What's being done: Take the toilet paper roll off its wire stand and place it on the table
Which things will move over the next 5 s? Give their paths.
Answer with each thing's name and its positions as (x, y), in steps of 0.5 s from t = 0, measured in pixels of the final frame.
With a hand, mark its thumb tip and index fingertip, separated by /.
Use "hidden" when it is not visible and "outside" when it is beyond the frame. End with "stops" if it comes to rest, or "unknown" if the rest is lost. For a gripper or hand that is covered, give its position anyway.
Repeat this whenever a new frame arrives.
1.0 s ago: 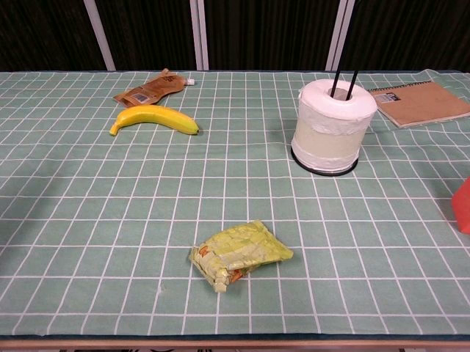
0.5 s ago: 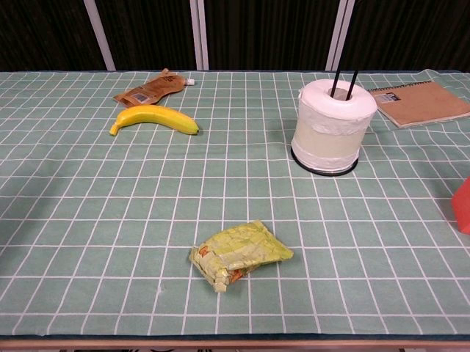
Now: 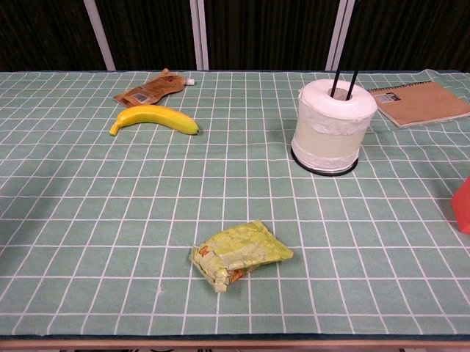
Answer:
white toilet paper roll: (333, 126) (333, 126) (333, 126) (333, 126) (332, 126) (327, 125) (319, 122) (318, 120) (318, 105) (325, 63) (348, 3)
black wire stand: (333, 111) (333, 111) (333, 111) (333, 111) (333, 111) (329, 111) (321, 108) (320, 106) (317, 105) (311, 105) (311, 104)
black five-fingered robot hand: outside outside (404, 133)/(413, 73) (358, 136)/(375, 84) (337, 141)/(355, 94) (323, 142)/(343, 99) (311, 135)/(333, 97) (310, 131)/(330, 96) (310, 116)/(333, 82) (314, 90)/(337, 56) outside

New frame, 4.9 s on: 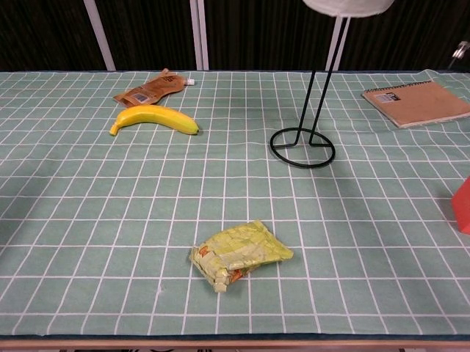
white toilet paper roll: (348, 3) hidden (458, 38) (426, 93) (361, 144) (323, 162) (325, 175) (325, 185) stops
black five-fingered robot hand: outside outside outside (419, 145)/(439, 97) (370, 164)/(392, 112) (324, 185)/(345, 132) (325, 196)/(345, 144) (330, 208)/(350, 144) outside outside outside

